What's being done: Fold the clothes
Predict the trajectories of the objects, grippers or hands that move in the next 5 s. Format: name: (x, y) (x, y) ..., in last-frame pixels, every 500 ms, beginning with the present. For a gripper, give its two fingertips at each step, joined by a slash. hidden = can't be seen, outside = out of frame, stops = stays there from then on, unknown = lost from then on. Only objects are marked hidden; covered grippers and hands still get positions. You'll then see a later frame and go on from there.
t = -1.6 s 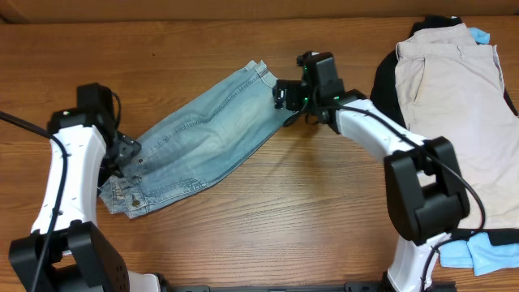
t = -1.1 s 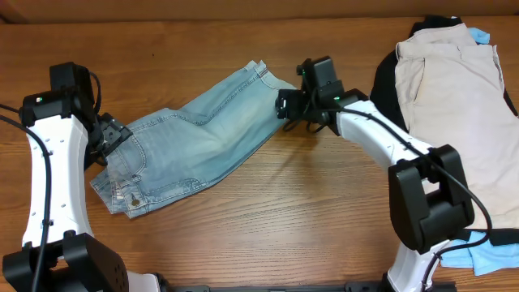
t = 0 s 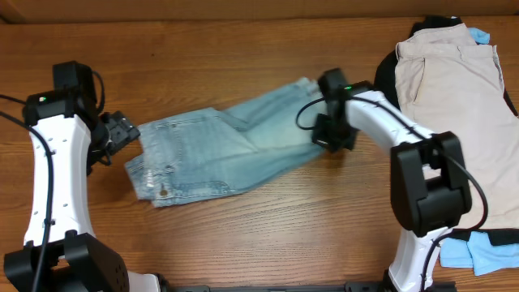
light blue denim shorts: (227, 148) (237, 151) (246, 153) (239, 163) (233, 169) (233, 169) (235, 165) (234, 165) (234, 165) (234, 165) (225, 157)
robot's left gripper: (94, 169)/(130, 141) (131, 189)/(168, 169) (150, 183)/(167, 173) (153, 192)/(154, 192) (132, 219)/(148, 206) (134, 212)/(154, 197) (133, 187)/(155, 174) (124, 185)/(156, 166) (121, 204)/(151, 182) (131, 195)/(153, 182) (146, 183)/(147, 182)
robot's right gripper: (329, 149)/(329, 149) (326, 148)/(351, 154) (329, 135)/(361, 140) (329, 136)/(361, 141) (325, 122)/(356, 125) (313, 141)/(343, 140) (310, 137)/(340, 134) (303, 125)/(335, 121) stops

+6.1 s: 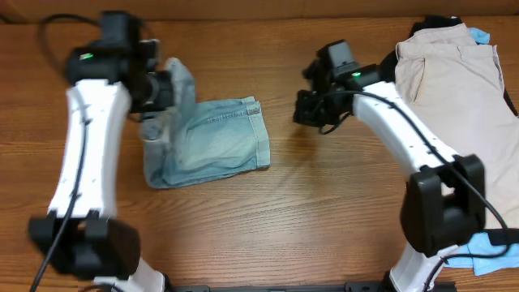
light blue denim shorts: (199, 136) (223, 138) (234, 136) (241, 135) (241, 135) (234, 131) (201, 115) (168, 98) (127, 86) (55, 88) (75, 91)
robot's left gripper: (165, 102)/(167, 102) (233, 111)/(235, 111) (261, 107)/(290, 109) (242, 134)/(278, 144) (250, 144)/(274, 173) (252, 148)/(273, 177) (257, 154)/(260, 158) (215, 109)/(220, 112) (109, 54)/(117, 54) (24, 67)/(30, 62) (55, 80)/(60, 76)
robot's right gripper: (296, 119)/(297, 119) (333, 98)/(333, 98) (335, 97)/(335, 97) (333, 99)/(340, 101) (332, 101)/(346, 104) (332, 102)/(347, 105) (334, 101)/(349, 105) stops

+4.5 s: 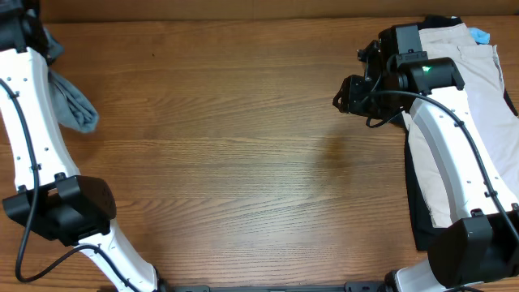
light blue denim shorts: (55, 88) (75, 91) (87, 85) (96, 79) stops
robot's left gripper: (24, 67)/(30, 62) (55, 80)/(60, 76) (72, 51)/(100, 26) (85, 43)/(120, 22) (44, 40)/(96, 13) (45, 58)/(100, 31) stops
robot's right gripper: (335, 103)/(351, 106) (336, 104)/(352, 107) (340, 103)/(356, 106) (338, 103)/(358, 106) (355, 92)/(385, 96) (402, 134)/(455, 132) (409, 160)/(463, 160) (405, 149)/(456, 149) (377, 155)/(420, 152) (364, 166)/(403, 164) (364, 166)/(403, 164)

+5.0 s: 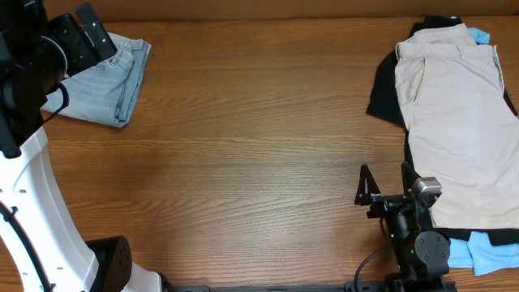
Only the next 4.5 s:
robot's left gripper: (47, 60)/(101, 33) (47, 60)/(101, 33) (47, 61)/(101, 34) (78, 162)/(129, 137) (87, 190)/(135, 168) (119, 191)/(157, 175) (122, 174)/(159, 164) (128, 180)/(162, 167) stops

